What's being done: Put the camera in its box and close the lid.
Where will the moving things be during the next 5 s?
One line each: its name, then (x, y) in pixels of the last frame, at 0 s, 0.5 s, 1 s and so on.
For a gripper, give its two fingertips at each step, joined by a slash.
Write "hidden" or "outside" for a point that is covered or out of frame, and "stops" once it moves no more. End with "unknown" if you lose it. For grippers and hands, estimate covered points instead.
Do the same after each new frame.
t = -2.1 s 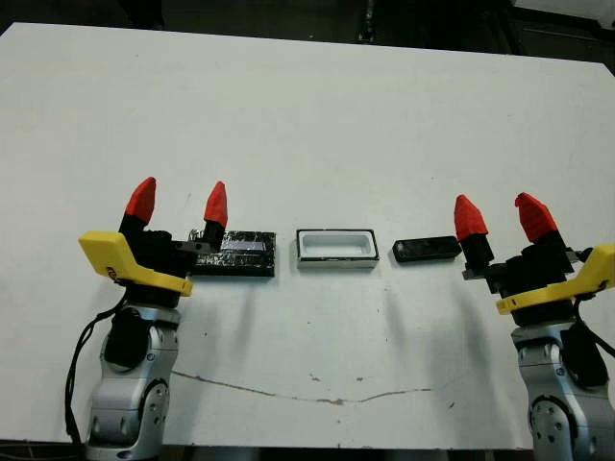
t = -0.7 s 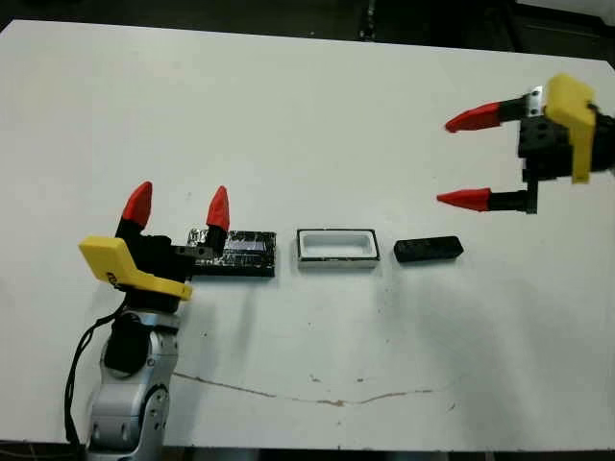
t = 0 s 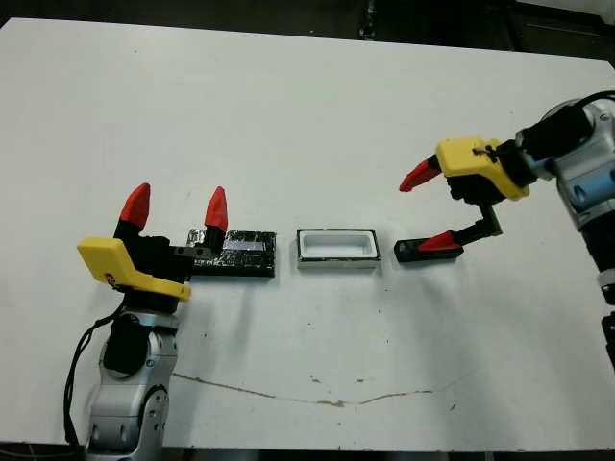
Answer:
small black camera: (428, 250) (428, 250) (428, 250) (426, 249) (423, 247) (396, 214) (352, 206) (329, 211) (329, 223) (336, 236) (341, 241)
right gripper: (418, 248)/(400, 189) (414, 257)/(398, 203) (416, 277)/(399, 230) (408, 267)/(401, 240) (404, 256)/(399, 235) (376, 222)/(375, 200) (333, 214)/(332, 188) (310, 220)/(308, 194) (310, 232)/(309, 206) (318, 245)/(316, 220) (323, 250)/(321, 226)

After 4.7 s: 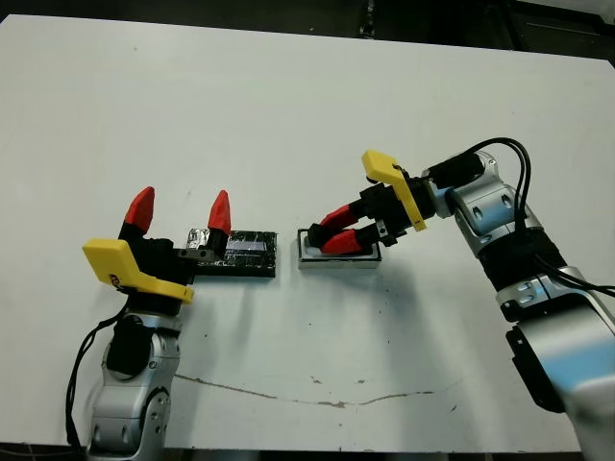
left gripper: (152, 186)/(224, 190) (152, 186)/(224, 190) (152, 186)/(225, 190) (153, 188)/(225, 191) (145, 183)/(219, 188) (137, 178)/(213, 185) (166, 181)/(212, 213) (195, 185)/(211, 241) (221, 193)/(213, 267) (235, 216)/(222, 282) (236, 222)/(226, 283)
right gripper: (321, 250)/(319, 226) (324, 250)/(322, 226) (324, 251)/(322, 227) (353, 251)/(348, 209) (382, 210)/(398, 164) (412, 169)/(448, 118) (432, 187)/(457, 153) (451, 205)/(466, 187) (467, 220)/(474, 216) stops

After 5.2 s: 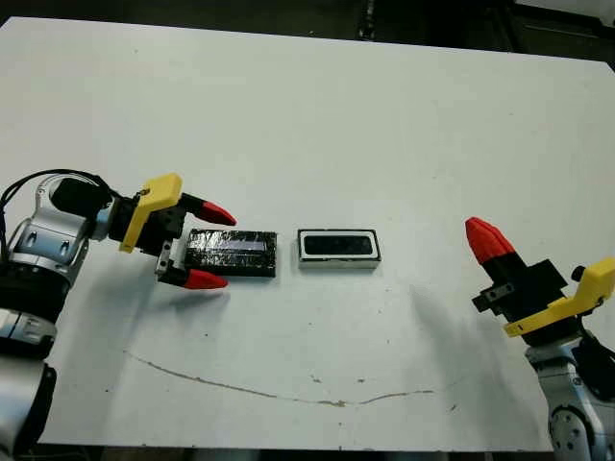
glossy black box lid: (231, 253) (232, 252) (234, 251) (235, 250) (261, 235) (286, 229) (305, 234) (314, 237) (322, 241) (335, 244) (348, 246)
left gripper: (236, 224)/(228, 283) (235, 225)/(230, 278) (233, 227)/(232, 272) (232, 229)/(234, 267) (254, 215)/(259, 252) (278, 211)/(285, 245) (297, 216)/(304, 250) (307, 219)/(314, 254) (316, 222)/(322, 257) (330, 225)/(335, 260) (342, 225)/(348, 262)

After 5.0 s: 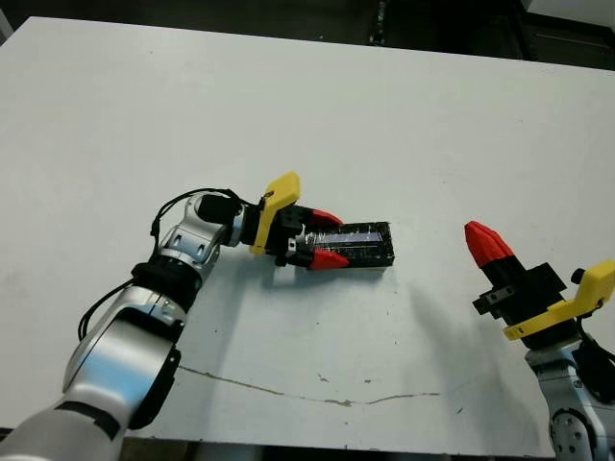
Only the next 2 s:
left gripper: (343, 225)/(349, 262) (353, 229)/(358, 269) (330, 220)/(340, 266) (275, 201)/(293, 253) (234, 186)/(258, 244)

